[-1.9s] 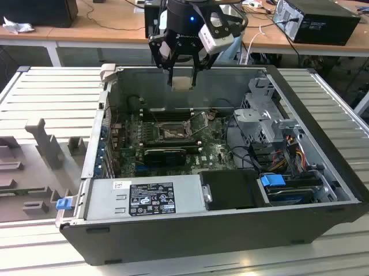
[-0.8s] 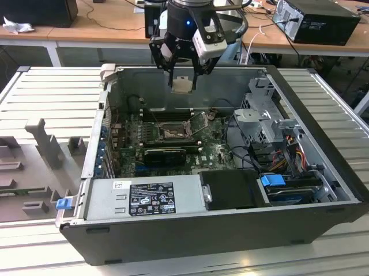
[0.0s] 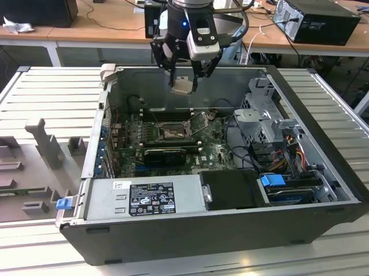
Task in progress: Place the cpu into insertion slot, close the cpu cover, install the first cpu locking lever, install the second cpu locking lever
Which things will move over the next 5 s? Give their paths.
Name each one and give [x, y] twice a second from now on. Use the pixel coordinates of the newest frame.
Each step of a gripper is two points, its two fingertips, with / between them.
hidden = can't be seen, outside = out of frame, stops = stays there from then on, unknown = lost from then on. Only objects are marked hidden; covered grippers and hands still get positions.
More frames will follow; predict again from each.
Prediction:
square silver CPU: [183, 87] [183, 88] [183, 88] [184, 89] [184, 89] [184, 90] [185, 90] [186, 91] [186, 91] stops
gripper: [193, 91]/[175, 86] [194, 92]/[176, 86] [194, 93]/[177, 86] [194, 94]/[178, 86] [194, 95]/[179, 86] [194, 96]/[180, 87] [194, 97]/[181, 87] [194, 97]/[182, 87] [194, 99]/[183, 88] [193, 100]/[185, 89] [192, 101]/[187, 90]

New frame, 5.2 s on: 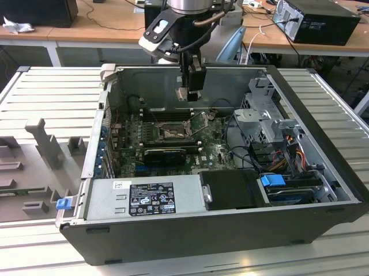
square silver CPU: [188, 94] [188, 95] [188, 98] [187, 103] [187, 107] [186, 111] [185, 114] [183, 116] [182, 120] [181, 122] [180, 124]
gripper: [192, 102]/[187, 90] [191, 103]/[188, 91] [191, 107]/[188, 95] [190, 112]/[187, 100] [190, 116]/[187, 104] [189, 120]/[186, 108] [187, 123]/[185, 111] [185, 125]/[183, 113] [184, 129]/[182, 117] [184, 131]/[181, 119] [183, 132]/[181, 120]

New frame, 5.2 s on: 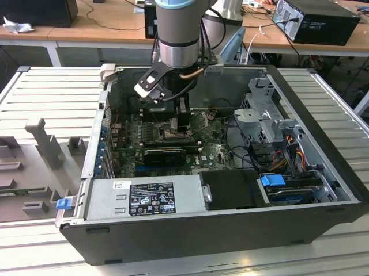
square silver CPU: [180, 124] [177, 125] [175, 126] [174, 128] stops
gripper: [182, 133]/[180, 121] [180, 133]/[178, 122] [176, 134]/[174, 123] [175, 137]/[173, 125] [175, 138]/[173, 126] [174, 138]/[173, 127] [175, 139]/[173, 127] [175, 139]/[173, 128] [175, 139]/[173, 125] [175, 136]/[174, 126] [174, 130]/[174, 130]

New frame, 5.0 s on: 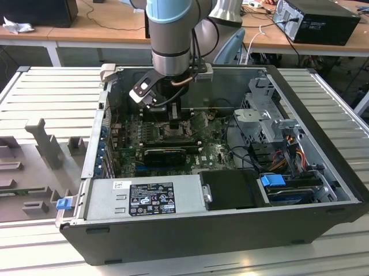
gripper: [174, 130]/[174, 130] [174, 129]/[174, 129] [176, 128]/[176, 128] [180, 127]/[180, 127] [181, 118]/[181, 118] [183, 116]/[183, 116] [190, 116]/[189, 115] [196, 115]/[196, 115] [200, 116]/[200, 115] [203, 116]/[203, 116] [209, 117]/[209, 117]

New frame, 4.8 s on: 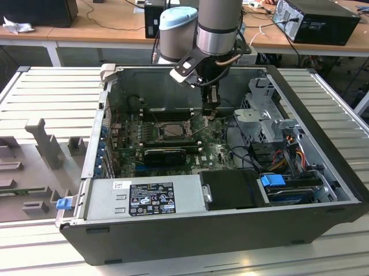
metal CPU socket cover: [197, 124] [197, 124] [197, 124] [197, 123] [194, 122] [189, 121] [182, 123] [174, 131] stops
gripper: [207, 117]/[207, 117] [214, 118]/[214, 118] [214, 121]/[214, 121] [212, 121]/[212, 121] [207, 121]/[207, 121] [198, 121]/[198, 121] [186, 122]/[186, 121] [184, 125]/[184, 125] [177, 127]/[177, 126] [175, 127]/[175, 127] [175, 125]/[175, 125]

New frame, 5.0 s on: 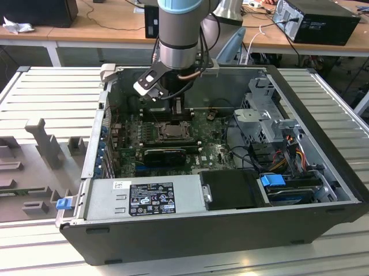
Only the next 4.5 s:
gripper: [175, 125]/[175, 125] [175, 120]/[175, 120] [176, 113]/[175, 113] stops

